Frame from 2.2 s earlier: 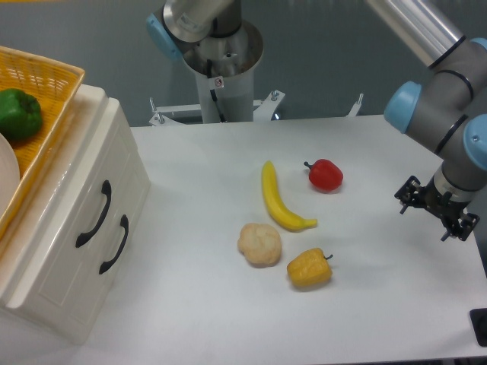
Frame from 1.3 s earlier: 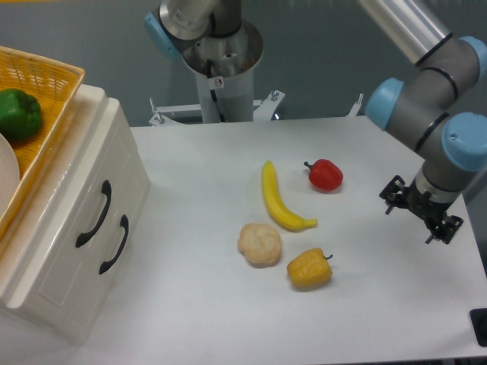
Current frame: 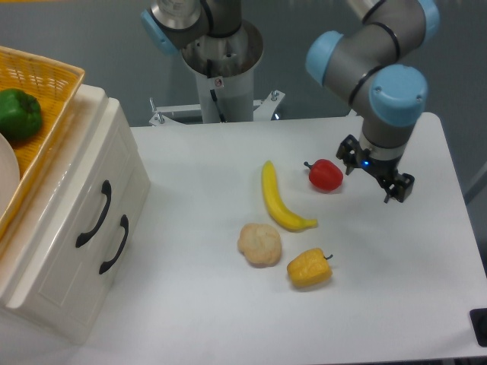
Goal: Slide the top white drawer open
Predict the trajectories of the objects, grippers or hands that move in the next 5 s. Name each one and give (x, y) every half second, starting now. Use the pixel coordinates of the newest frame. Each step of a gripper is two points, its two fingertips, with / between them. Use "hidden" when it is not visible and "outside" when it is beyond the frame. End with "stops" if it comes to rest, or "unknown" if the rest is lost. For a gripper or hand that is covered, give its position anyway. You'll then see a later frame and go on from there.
gripper: (386, 198)/(351, 171) (357, 184)/(321, 161) (284, 198)/(243, 180) (218, 229)/(175, 211) (190, 230)/(145, 214) (164, 227)/(117, 212) (150, 224)/(103, 209) (146, 225)/(100, 209) (145, 226)/(99, 211) (147, 229)/(102, 214) (152, 232)/(108, 214)

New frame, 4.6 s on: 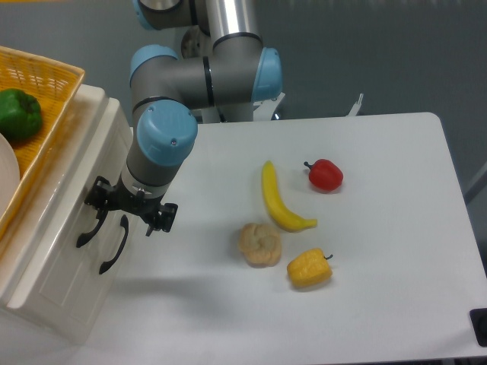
white drawer with black handle: (22, 205) (28, 206) (35, 207) (42, 209) (53, 213) (67, 217) (78, 219) (88, 220) (97, 221) (107, 222) (114, 224)
gripper: (147, 230)/(102, 215) (153, 232)/(110, 214) (157, 233)/(113, 215) (165, 235)/(122, 217) (176, 238)/(132, 220) (193, 239)/(148, 223) (206, 241)/(161, 227) (215, 241)/(170, 226) (223, 243)/(179, 228) (236, 243)/(191, 228) (241, 246)/(196, 232)

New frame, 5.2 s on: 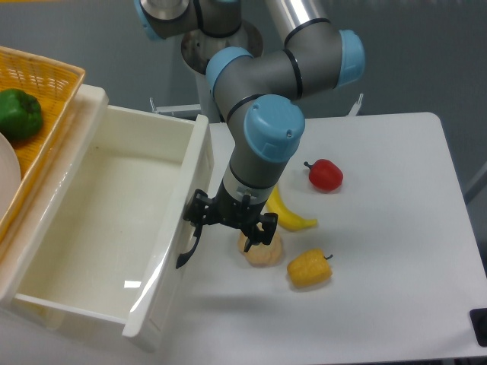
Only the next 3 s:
gripper: (242, 246)/(197, 232) (250, 245)/(204, 232) (248, 245)/(202, 232) (237, 247)/(193, 233) (245, 247)/(200, 233) (275, 263)/(225, 246) (347, 267)/(302, 247)

